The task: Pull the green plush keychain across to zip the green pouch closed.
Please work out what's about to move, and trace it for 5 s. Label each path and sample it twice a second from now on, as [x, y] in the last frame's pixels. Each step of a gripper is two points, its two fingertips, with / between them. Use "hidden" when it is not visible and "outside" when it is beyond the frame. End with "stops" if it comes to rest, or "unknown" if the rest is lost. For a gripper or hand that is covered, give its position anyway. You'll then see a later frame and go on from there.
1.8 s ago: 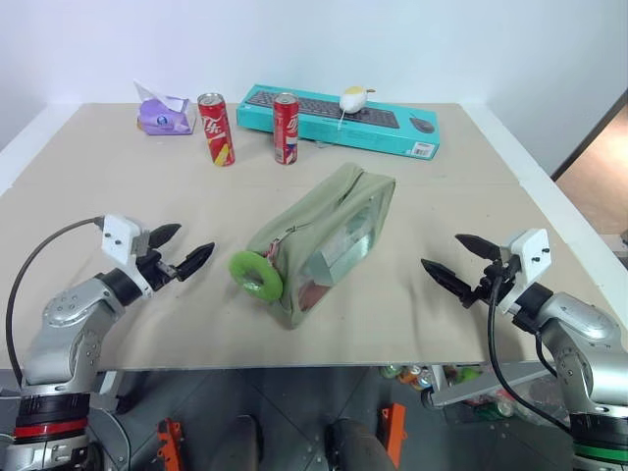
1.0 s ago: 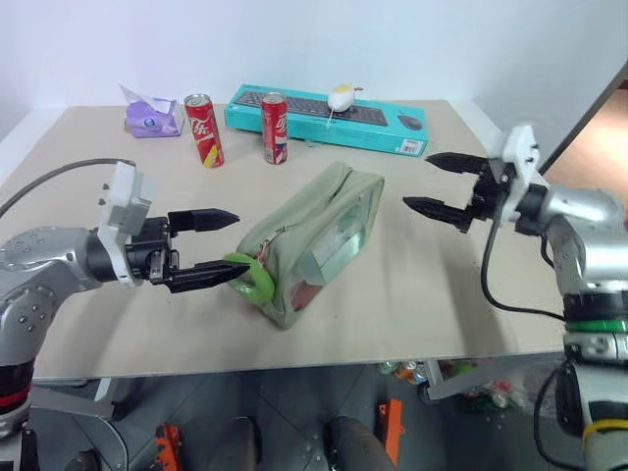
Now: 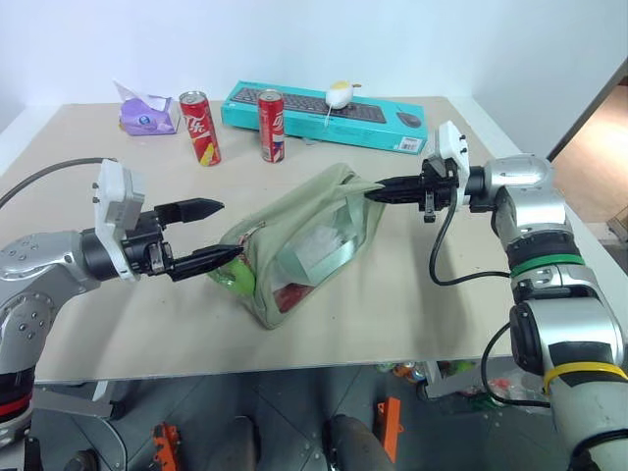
green pouch: [303, 242] [330, 230] [341, 223] stops
green plush keychain: [234, 274] [243, 234] [252, 207] [252, 207] [253, 204] [256, 202] [287, 178] [315, 168] [326, 173] [318, 175] [314, 175]
left gripper: [225, 205]/[244, 248] [230, 204]/[248, 245] [230, 200]/[249, 238] [225, 195]/[250, 224] [234, 194]/[261, 219] [254, 200]/[259, 205] [284, 171]/[288, 177] [313, 159]/[317, 166] [323, 149]/[330, 178] [312, 144]/[321, 188] [278, 178]/[299, 210]
right gripper: [371, 184]/[364, 195] [406, 190]/[398, 200] [419, 203]/[409, 211] stops

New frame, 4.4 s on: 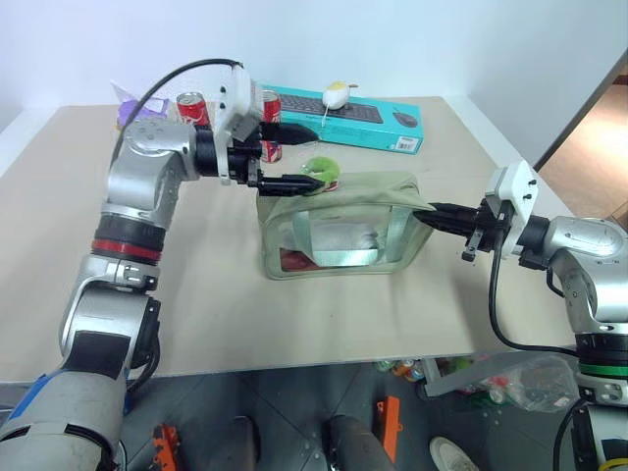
green plush keychain: [319, 175] [315, 175] [311, 175] [314, 176] [317, 177] [319, 179] [320, 179] [332, 147] [368, 139] [431, 167] [453, 213]
left gripper: [319, 137]/[325, 184] [285, 171]/[304, 205] [260, 198]/[286, 222] [267, 204]/[285, 221] [274, 210]/[284, 220] [279, 213]/[285, 218] [280, 213]/[286, 218] [279, 203]/[285, 207] [279, 198]/[285, 202] [276, 198]/[281, 202] [274, 198]/[279, 202]
right gripper: [423, 205]/[412, 213] [420, 203]/[409, 211] [417, 201]/[406, 210] [374, 181]/[364, 206] [331, 161]/[321, 202] [305, 154]/[295, 199] [306, 173]/[300, 189] [326, 138]/[320, 148] [367, 125]/[360, 134] [432, 151]/[426, 157] [454, 194]/[448, 199]

